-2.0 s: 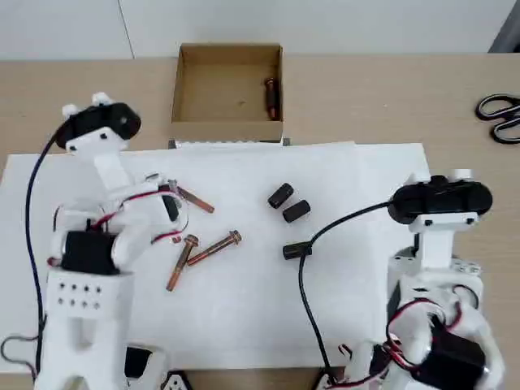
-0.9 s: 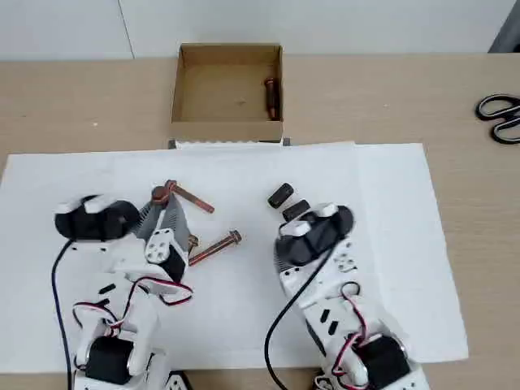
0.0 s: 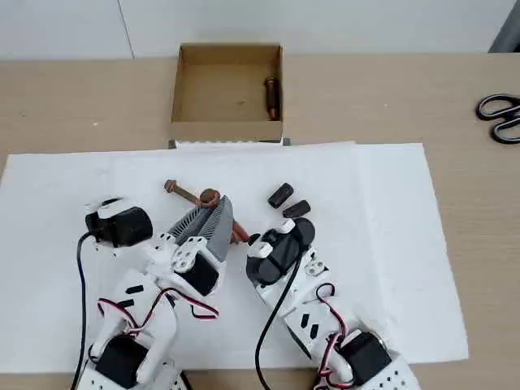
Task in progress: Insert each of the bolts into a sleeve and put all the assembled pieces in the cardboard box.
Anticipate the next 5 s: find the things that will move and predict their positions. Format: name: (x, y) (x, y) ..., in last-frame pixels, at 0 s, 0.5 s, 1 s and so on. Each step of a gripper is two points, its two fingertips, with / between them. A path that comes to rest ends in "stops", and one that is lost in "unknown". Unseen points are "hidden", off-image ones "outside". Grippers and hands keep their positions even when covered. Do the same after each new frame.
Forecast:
copper bolt: (227, 218) (227, 218) (227, 218) (240, 227) (230, 221) (241, 226) (237, 222) (233, 218) (232, 217) (238, 221) (236, 221)
left gripper: (208, 203)/(226, 196) (208, 203)/(226, 196) (208, 203)/(226, 196) (225, 211)/(243, 206) (213, 202)/(232, 197) (226, 210)/(243, 205) (222, 205)/(239, 199) (217, 200)/(235, 194) (217, 199)/(235, 193) (222, 203)/(240, 197) (221, 201)/(238, 196)

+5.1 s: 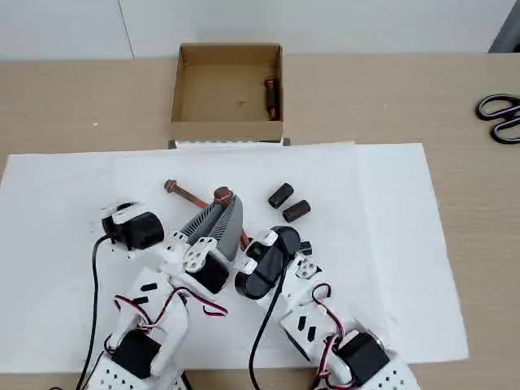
copper bolt: (235, 220) (232, 219) (232, 219) (235, 222) (249, 238) (253, 251) (258, 251) (265, 249) (292, 225) (290, 138) (275, 65)
black sleeve: (252, 249) (252, 249) (249, 249) (249, 249) hidden hidden hidden hidden (305, 211) (290, 136) (275, 62)
left gripper: (220, 201)/(237, 196) (214, 198)/(232, 193) (215, 198)/(233, 192) (219, 202)/(237, 196) (234, 220)/(252, 215) (239, 231)/(256, 229) (229, 222)/(252, 226) (205, 209)/(229, 213) (188, 213)/(195, 214) (191, 219)/(197, 220) (189, 219)/(196, 220)
right gripper: (245, 255)/(261, 242) (245, 255)/(261, 242) (243, 256)/(258, 243) (244, 255)/(260, 242) (250, 251)/(265, 238) (248, 255)/(263, 242) (250, 255)/(266, 242) (255, 253)/(271, 241) (279, 227)/(299, 219) (279, 139)/(299, 133) (254, 73)/(271, 64)

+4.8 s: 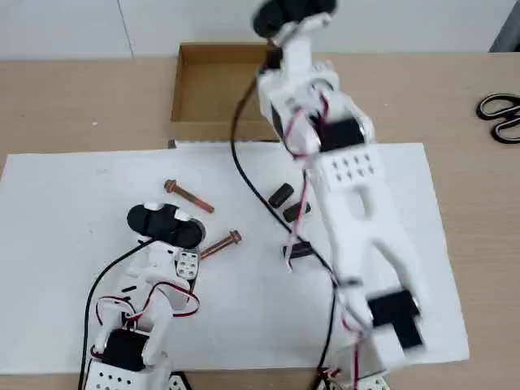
copper bolt: (275, 65) hidden hidden (240, 84) stops
black sleeve: (275, 62) hidden hidden hidden hidden (254, 95) stops
left gripper: (193, 220)/(200, 222) (184, 217)/(190, 219) (184, 217)/(190, 219) (177, 216)/(184, 217) (157, 211)/(164, 212) (157, 211)/(164, 212) (149, 210)/(156, 211) (136, 206)/(143, 207) stops
right gripper: (265, 67)/(284, 59) (236, 84)/(252, 71) (229, 87)/(260, 65) (244, 100)/(275, 78) (258, 127)/(289, 108) (279, 203)/(305, 177) (299, 260)/(304, 229) (301, 261)/(303, 238) (298, 258)/(301, 237) (296, 254)/(299, 236) (294, 251)/(297, 236)

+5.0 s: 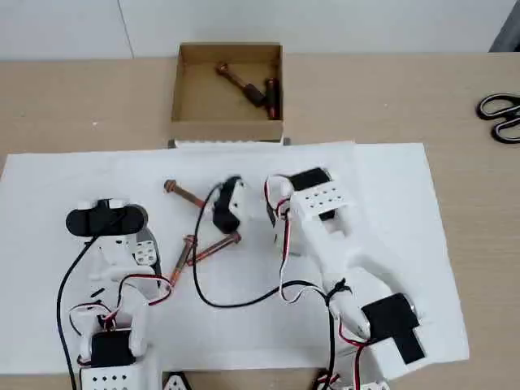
black sleeve: hidden hidden hidden (399, 246) (405, 249) (410, 252) (410, 251) (410, 251) (410, 251) (416, 243) (422, 234)
copper bolt: (214, 248) (214, 248) (214, 248) (214, 248) (214, 248) (214, 248) (214, 248) (216, 248) (219, 249) (211, 222) (201, 187)
left gripper: (135, 206)/(142, 207) (139, 209)/(146, 210) (150, 212)/(157, 213) (166, 206)/(179, 210) (188, 215)/(204, 224) (209, 226)/(225, 240) (216, 230)/(231, 247) (222, 234)/(234, 251) (227, 238)/(235, 250) (215, 211)/(226, 220) (200, 176)/(213, 183)
right gripper: (294, 251)/(297, 236) (337, 217)/(347, 203) (383, 230)/(400, 223) (390, 248)/(409, 246) (396, 253)/(414, 253) (401, 254)/(420, 256) (401, 254)/(420, 255) (401, 253)/(420, 255) (401, 253)/(420, 255) (406, 246)/(425, 247) (412, 237)/(432, 237)

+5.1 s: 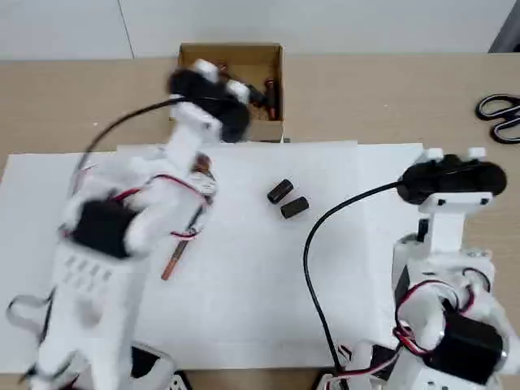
black sleeve: (423, 232) (377, 205) (301, 227) (250, 249) (245, 258) (249, 250) (244, 254) (245, 252) (241, 255) hidden hidden
copper bolt: (199, 180) (151, 189) (151, 218) (175, 211) (204, 212) (214, 224) (216, 225) (219, 231) (220, 233) (231, 254) (241, 259)
left gripper: (197, 169)/(210, 175) (145, 173)/(159, 171) (141, 206)/(155, 201) (153, 201)/(169, 192) (184, 201)/(201, 193) (193, 210)/(212, 203) (194, 210)/(213, 203) (197, 214)/(215, 207) (200, 215)/(218, 208) (214, 239)/(232, 234) (210, 236)/(242, 239)
right gripper: (413, 235)/(433, 235) (366, 206)/(387, 205) (289, 227)/(310, 220) (244, 255)/(259, 243) (239, 265)/(253, 252) (242, 257)/(258, 244) (238, 261)/(253, 248) (238, 259)/(253, 246) (235, 262)/(250, 249) (231, 266)/(246, 253) (235, 264)/(250, 251)

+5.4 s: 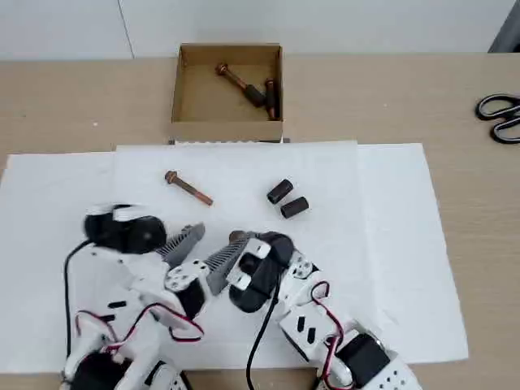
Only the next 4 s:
black sleeve: hidden hidden (328, 215) (299, 171) (269, 126) (240, 82) hidden hidden (245, 101)
copper bolt: (248, 257) (288, 229) (329, 214) hidden hidden hidden hidden hidden (242, 98)
left gripper: (201, 226)/(248, 236) (154, 212)/(162, 212) (150, 210)/(158, 211) (148, 210)/(156, 211) (147, 209)/(154, 210) (145, 209)/(152, 210) stops
right gripper: (240, 262)/(255, 249) (276, 232)/(294, 222) (315, 213)/(337, 210) (288, 171)/(308, 164) (261, 129)/(278, 119) (234, 88)/(249, 74) (234, 102)/(257, 75) (252, 118)/(277, 96) (266, 131)/(294, 112)

